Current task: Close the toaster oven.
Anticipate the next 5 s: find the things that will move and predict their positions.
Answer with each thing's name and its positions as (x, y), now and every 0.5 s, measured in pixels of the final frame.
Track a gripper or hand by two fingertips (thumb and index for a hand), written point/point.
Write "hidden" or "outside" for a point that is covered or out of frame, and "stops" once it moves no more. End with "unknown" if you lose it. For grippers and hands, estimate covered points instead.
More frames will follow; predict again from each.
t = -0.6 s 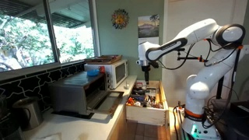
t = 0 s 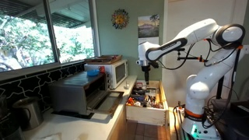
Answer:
toaster oven glass door: (108, 102) (108, 102) (108, 102) (108, 102) (108, 102) (108, 102) (108, 102) (108, 102) (108, 102) (107, 101) (105, 97)
human hand: outside outside outside (231, 62)/(229, 64) (233, 65)/(230, 67) (234, 69)/(230, 71) (229, 74)/(226, 76) (228, 75)/(224, 77) (228, 75)/(224, 78) (228, 74)/(224, 77) (228, 73)/(224, 76)
gripper: (148, 79)/(148, 84) (148, 79)/(148, 84) (145, 82)/(142, 84) (140, 85)/(137, 85) (132, 88)/(129, 87) (127, 90)/(124, 87) (129, 92)/(125, 89) (127, 93)/(124, 89) (125, 94)/(123, 89) (123, 92)/(121, 86) (120, 85)/(120, 78)

